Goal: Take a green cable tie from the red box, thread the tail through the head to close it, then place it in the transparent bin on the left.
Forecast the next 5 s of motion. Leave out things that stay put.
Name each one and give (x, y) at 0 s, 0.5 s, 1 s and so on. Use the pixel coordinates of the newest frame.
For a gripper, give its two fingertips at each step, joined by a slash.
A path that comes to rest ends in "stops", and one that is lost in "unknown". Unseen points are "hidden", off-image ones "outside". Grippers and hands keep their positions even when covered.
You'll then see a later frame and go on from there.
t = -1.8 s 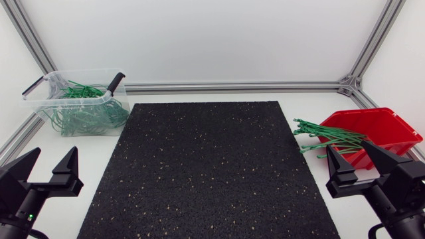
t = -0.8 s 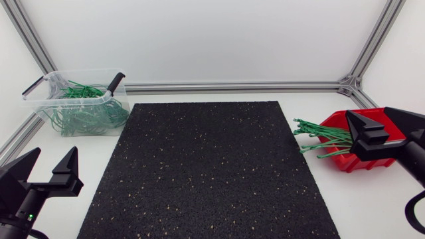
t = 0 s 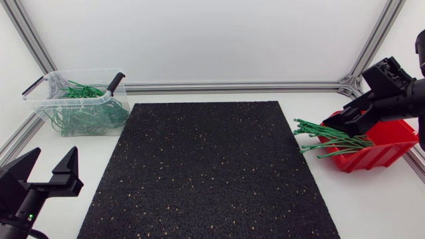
green cable tie: (344, 150) (344, 150) (344, 150) (345, 151) (346, 152) (346, 152) (347, 153) (346, 152) (345, 152) (351, 146) (360, 135)
robot's right gripper: (320, 123)/(342, 108) (330, 155)/(335, 129) (330, 165)/(329, 151) (328, 162)/(327, 155) (332, 149)/(332, 148) (330, 164)/(330, 159) (330, 167)/(330, 158) (329, 162)/(330, 156) (328, 160)/(329, 157) (330, 160)/(330, 160) (337, 124)/(337, 124)

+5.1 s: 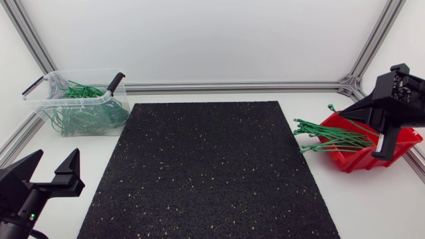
green cable tie: (363, 128) (333, 143) (297, 170) (266, 168) (252, 164) (240, 160) (229, 156) (227, 155) (227, 157) (224, 149) (223, 150)
robot's left gripper: (43, 151)/(82, 150) (46, 157)/(84, 154) (76, 136)/(104, 134) (116, 120)/(139, 125) (162, 103)/(177, 114) (189, 94)/(202, 100) (207, 95)/(221, 99) (212, 94)/(221, 94) (215, 93)/(220, 93) stops
robot's right gripper: (336, 116)/(336, 116) (308, 113)/(308, 113) (270, 122)/(270, 122) (240, 118)/(240, 118) (228, 123)/(228, 123) (220, 109)/(220, 109) (213, 99)/(213, 99) (212, 101)/(212, 101) (212, 104)/(212, 104) (214, 95)/(214, 95) (214, 94)/(214, 94)

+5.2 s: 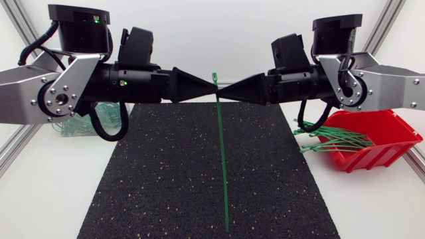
green cable tie: (223, 152) (222, 154) (220, 156) (213, 158) (203, 161) (193, 165) (185, 164) (178, 163) (180, 164) (182, 167) (183, 169)
robot's left gripper: (216, 91)/(219, 91) (216, 89)/(218, 89) (217, 90)/(217, 90) (216, 92)/(216, 92) (215, 98)/(215, 98) (200, 100)/(200, 100) (190, 99)/(190, 99) (184, 92)/(184, 92) (186, 93)/(186, 93) (188, 98)/(188, 98) (190, 100)/(190, 100)
robot's right gripper: (214, 94)/(214, 94) (213, 96)/(213, 96) (211, 99)/(211, 99) (206, 101)/(206, 101) (208, 110)/(208, 109) (236, 160)/(236, 133) (250, 170)/(252, 133) (242, 152)/(242, 111) (235, 149)/(225, 116) (210, 152)/(201, 127) (195, 193)/(180, 179)

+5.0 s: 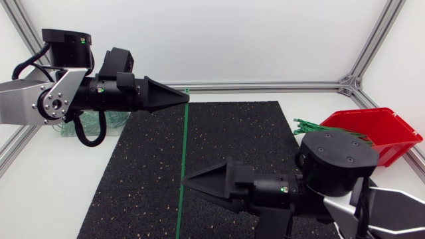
green cable tie: (183, 169) (181, 166) (182, 165) (182, 165) (181, 165) (182, 165) (185, 158) (190, 158) (191, 165) (190, 168) (193, 163)
robot's left gripper: (190, 100)/(190, 100) (184, 92)/(184, 92) (185, 94)/(185, 94) (184, 93)/(184, 93) (184, 93)/(184, 93) (184, 93)/(184, 93) (183, 90)/(183, 90) (185, 94)/(185, 94) (185, 98)/(185, 97) (186, 103)/(186, 103) (195, 114)/(195, 114)
robot's right gripper: (195, 193)/(180, 179) (183, 224)/(169, 219) (178, 228)/(172, 226) (184, 215)/(178, 212) (182, 216)/(176, 213) (178, 216)/(176, 215) (176, 205)/(176, 205) (187, 201)/(187, 201) (186, 213)/(186, 213) (181, 207)/(181, 207) (182, 171)/(182, 171)

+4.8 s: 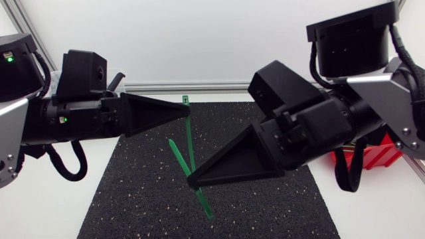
green cable tie: (193, 166) (195, 157) (198, 153) (194, 152) (197, 156) (200, 163) (201, 172) (198, 171) (188, 163) (188, 166) (188, 176)
robot's left gripper: (191, 112)/(191, 112) (189, 114)/(189, 114) (187, 116)/(187, 116) (181, 113)/(181, 113) (186, 119)/(186, 119) (195, 134)/(195, 135) (195, 143)/(195, 144) (190, 146)/(190, 147) (184, 144)/(184, 144) (185, 149)/(185, 149) (188, 158)/(189, 158)
robot's right gripper: (184, 185)/(184, 185) (178, 139)/(178, 139) (184, 131)/(184, 131) (183, 134)/(183, 134) (185, 131)/(185, 131) (185, 135)/(185, 135) (183, 144)/(183, 144) (190, 124)/(193, 136) (186, 111)/(190, 122) (163, 130)/(169, 138) (169, 137)/(170, 138)

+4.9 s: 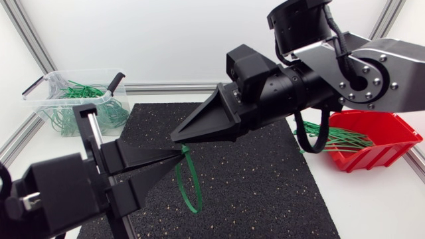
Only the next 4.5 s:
green cable tie: (187, 174) (191, 182) (182, 159) (114, 92) (64, 58) (81, 92) stops
robot's left gripper: (187, 155)/(187, 155) (192, 166)/(193, 166) (195, 164)/(195, 165) (99, 66)/(100, 66) (47, 45)/(49, 46) (45, 71)/(77, 73) (43, 96)/(81, 96) (46, 127)/(85, 128) (44, 141)/(84, 142) (51, 151)/(89, 152)
robot's right gripper: (168, 138)/(170, 140) (172, 134)/(173, 134) (176, 131)/(177, 132) (195, 133)/(212, 135) (205, 140)/(224, 138) (243, 126)/(261, 121) (300, 123)/(329, 114) (331, 131)/(369, 123) (332, 140)/(371, 135) (332, 145)/(370, 143)

